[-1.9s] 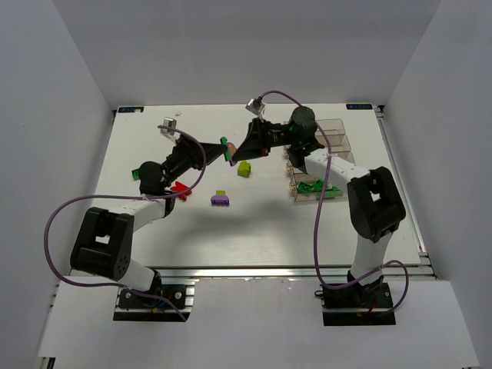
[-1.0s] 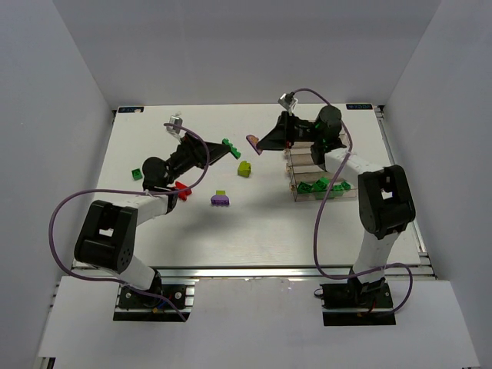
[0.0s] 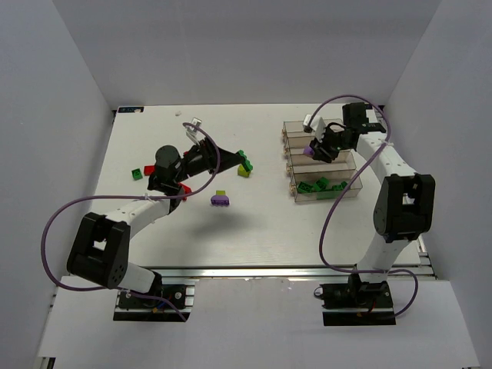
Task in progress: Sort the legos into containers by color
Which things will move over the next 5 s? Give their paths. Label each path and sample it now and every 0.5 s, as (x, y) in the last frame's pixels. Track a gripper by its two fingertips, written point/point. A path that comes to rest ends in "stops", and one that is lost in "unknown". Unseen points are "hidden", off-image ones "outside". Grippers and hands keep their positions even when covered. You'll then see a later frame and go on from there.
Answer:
long green lego plate: (245, 161) (247, 163) (252, 164) (273, 169) (301, 174) (308, 181) (307, 185) stops
purple lego brick with orange print: (310, 151) (311, 157) (313, 163) (314, 168) (314, 168) (314, 168) (314, 168) (314, 168) hidden hidden hidden
robot's left gripper: (242, 159)/(244, 158) (246, 162)/(248, 161) (251, 163)/(253, 162) (278, 166)/(281, 166) (307, 172)/(312, 172) (304, 176)/(314, 177) (296, 171)/(301, 171) (177, 156)/(189, 147) (147, 191)/(160, 180) (145, 182)/(157, 175) (150, 182)/(162, 177)
robot's right gripper: (313, 158)/(316, 150) (317, 163)/(318, 155) (317, 166)/(319, 155) (335, 147)/(349, 132) (341, 147)/(341, 147) (338, 150)/(340, 149) (329, 160)/(341, 146) (294, 178)/(297, 171) (288, 178)/(292, 169) stops

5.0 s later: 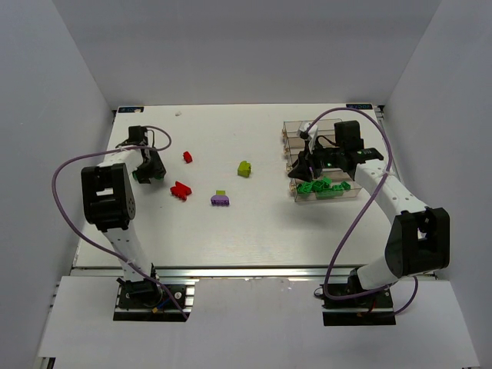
small green lego piece: (155, 178) (155, 178) (158, 179) (194, 174) (270, 171) (306, 176) (310, 181) (310, 181) hidden hidden hidden
robot's left gripper: (149, 181)/(161, 176) (150, 181)/(161, 177) (153, 180)/(156, 179) (204, 168)/(207, 167) (300, 171)/(302, 171) (309, 175)/(317, 176) (309, 173)/(319, 175) (303, 173)/(303, 173) (181, 149)/(197, 140) (138, 194)/(151, 185) (131, 187)/(146, 181)
robot's right gripper: (288, 174)/(292, 166) (288, 174)/(292, 166) (288, 174)/(292, 166) (309, 154)/(309, 154) (335, 145)/(335, 145) (335, 148)/(335, 148) (333, 152)/(333, 152) (324, 160)/(337, 146) (292, 183)/(293, 176) (284, 179)/(286, 170) (284, 179)/(287, 169)

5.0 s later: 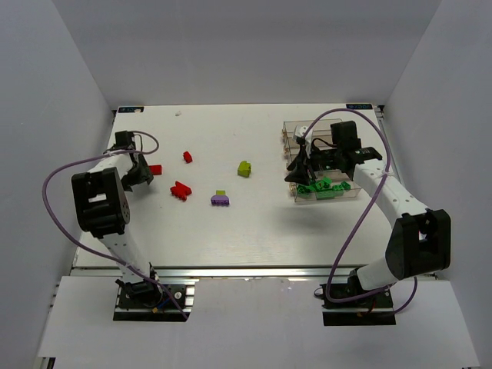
square green lego brick: hidden (138, 174) (150, 171) (212, 154) (283, 164) (312, 171) (315, 179) (316, 182) stops
robot's left gripper: (132, 190)/(147, 184) (131, 173)/(144, 169) (137, 175)/(145, 172) (205, 147)/(212, 144) (294, 159)/(301, 159) (314, 166)/(320, 167) (317, 174)/(325, 175) (316, 165)/(322, 165) (226, 145)/(242, 143) (186, 174)/(207, 166) (172, 186)/(193, 176)
robot's right gripper: (284, 179)/(287, 169) (285, 177)/(288, 167) (286, 176)/(289, 166) (310, 149)/(310, 149) (327, 143)/(327, 143) (330, 144)/(330, 144) (331, 144)/(331, 144) (324, 154)/(330, 146) (292, 171)/(295, 156) (255, 180)/(258, 161) (244, 179)/(249, 163)

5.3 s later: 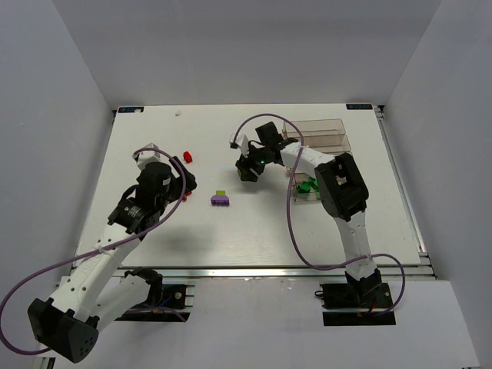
lime lego brick: (243, 171) (242, 171) (241, 171) (241, 171) (240, 171) (239, 170) (243, 174) (247, 180) (246, 182) (244, 180) (240, 178)
lime lego brick: hidden hidden (245, 169) (245, 170) (245, 169) (244, 168) (248, 172) (253, 178) (252, 179) (250, 179) (277, 160)
robot's left gripper: (172, 186)/(193, 176) (174, 187)/(195, 176) (176, 187)/(196, 176) (177, 187)/(197, 176) (183, 186)/(202, 175) (185, 186)/(204, 175) (202, 186)/(219, 176) (228, 180)/(241, 173) (236, 184)/(245, 177) (243, 183)/(247, 179) (239, 181)/(244, 177)
robot's right gripper: (242, 179)/(247, 166) (244, 180)/(247, 161) (247, 178)/(244, 161) (248, 179)/(245, 167) (245, 176)/(244, 165) (244, 175)/(243, 164) (247, 180)/(246, 173) (253, 183)/(252, 174) (250, 186)/(249, 177) (247, 185)/(247, 177) (274, 164)/(276, 156)

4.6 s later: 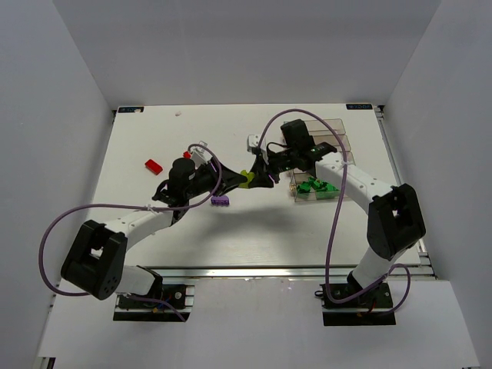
lime lego brick: (244, 180) (239, 178) (241, 179) (261, 166) (283, 152) (299, 141) (303, 147) hidden hidden hidden (304, 151)
lime lego brick: (250, 178) (285, 155) hidden hidden hidden (328, 155) hidden hidden hidden hidden hidden
robot's left gripper: (243, 183)/(247, 179) (239, 181)/(244, 178) (240, 183)/(245, 179) (248, 174)/(253, 171) (278, 159)/(284, 157) (297, 143)/(303, 142) (295, 137)/(306, 135) (277, 135)/(278, 135) (204, 175)/(221, 172) (207, 187)/(224, 185) (215, 192)/(231, 192)
robot's right gripper: (248, 185)/(247, 176) (282, 159)/(285, 152) (312, 144)/(319, 141) (313, 138)/(326, 135) (327, 134)/(337, 129) (323, 152)/(323, 152) (320, 158)/(323, 153) (299, 176)/(302, 154) (254, 181)/(255, 173) (263, 186)/(267, 173) (274, 183)/(279, 170)

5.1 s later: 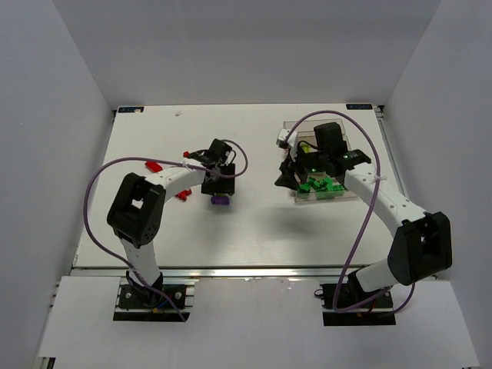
small lime lego brick: (221, 193) (221, 193) (221, 193) hidden hidden hidden hidden (248, 158) (259, 159) (278, 166) (291, 168)
curved purple lego brick: (220, 201) (220, 201) (220, 201) (233, 191) (248, 171) (251, 164) hidden (265, 177) (280, 175) hidden (337, 165)
robot's left gripper: (215, 193)/(231, 194) (215, 194)/(229, 195) (217, 195)/(225, 195) (234, 185)/(242, 183) (250, 164)/(256, 160) (250, 159)/(256, 155) (250, 162)/(255, 157) (246, 156)/(251, 151) (254, 159)/(259, 155) (281, 168)/(288, 165) (294, 161)/(301, 159)
robot's right gripper: (274, 183)/(279, 170) (275, 183)/(280, 169) (275, 184)/(280, 170) (266, 196)/(272, 180) (247, 184)/(261, 179) (246, 168)/(256, 169) (246, 171)/(253, 171) (259, 186)/(265, 182) (315, 155)/(323, 153) (323, 159)/(339, 157) (331, 152)/(347, 147)

